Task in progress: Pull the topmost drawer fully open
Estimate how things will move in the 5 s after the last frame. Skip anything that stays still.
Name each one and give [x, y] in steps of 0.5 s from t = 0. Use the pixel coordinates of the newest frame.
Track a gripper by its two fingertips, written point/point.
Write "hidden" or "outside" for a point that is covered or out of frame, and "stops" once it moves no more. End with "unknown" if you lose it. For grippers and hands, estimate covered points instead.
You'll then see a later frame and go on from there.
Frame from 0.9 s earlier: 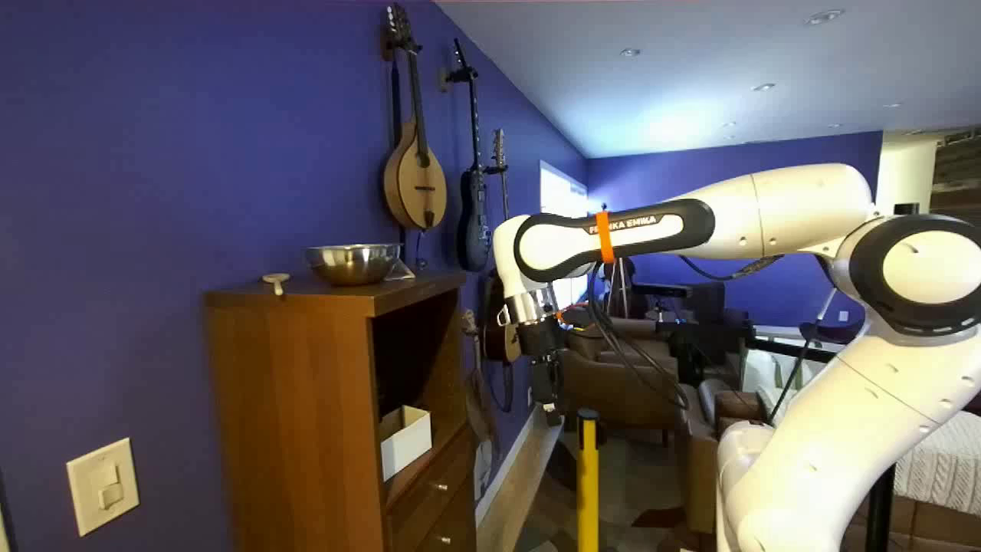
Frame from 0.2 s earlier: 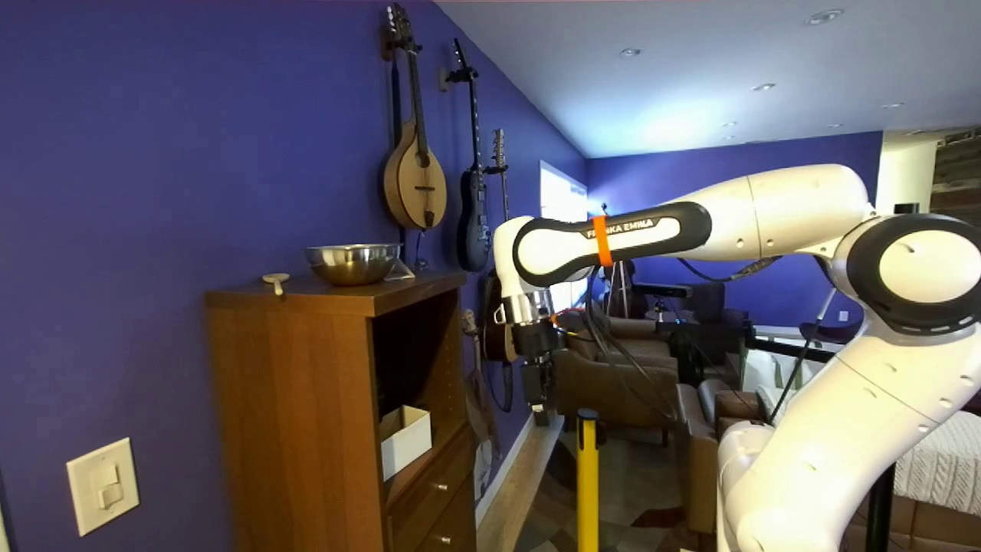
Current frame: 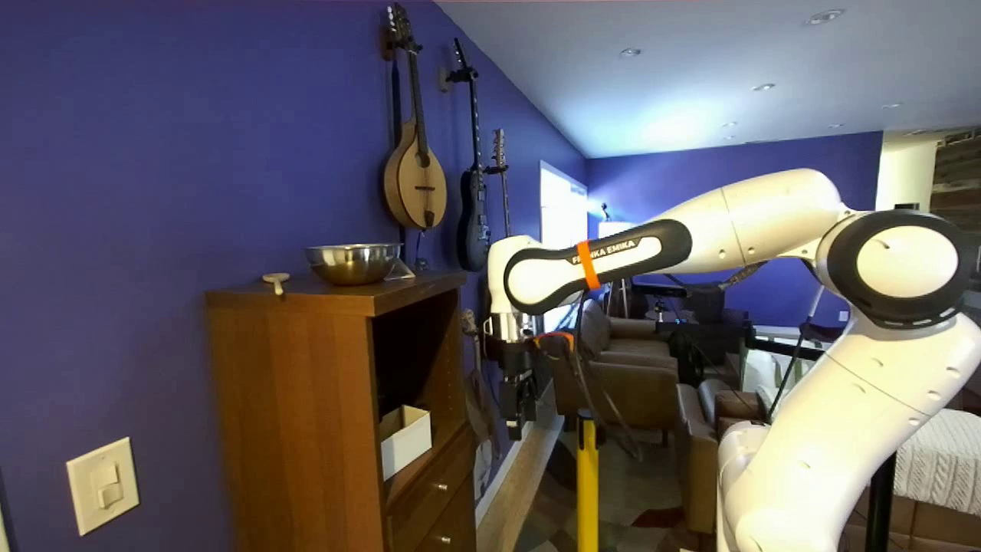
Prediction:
gripper: [531, 419]/[516, 436] [500, 463]/[481, 485] [496, 473]/[475, 496] [483, 472]/[461, 494] [463, 480]/[448, 495] [449, 488]/[442, 496] [450, 492]/[448, 495] [499, 495]/[493, 504] [514, 454]/[500, 471] [473, 431]/[457, 451] [470, 462]/[452, 485]

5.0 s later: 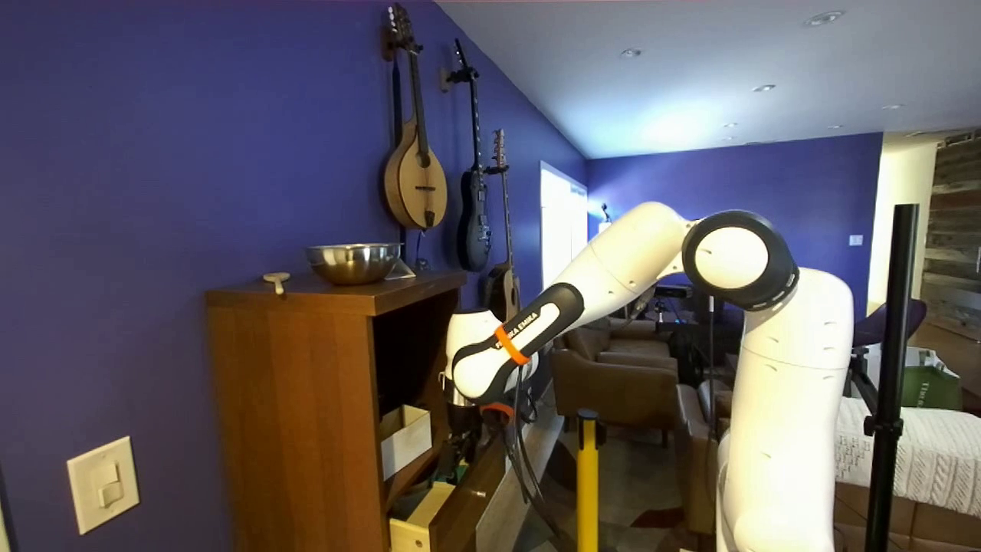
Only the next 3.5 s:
wooden drawer: [444, 500] [457, 503] [464, 504] [464, 504] [471, 506] stops
gripper: [470, 462]/[452, 485] [504, 473]/[483, 495] [493, 453]/[469, 472] [491, 466]/[464, 485] [516, 491]/[490, 516] [525, 490]/[500, 515] [508, 459]/[483, 479] [518, 431]/[499, 450]

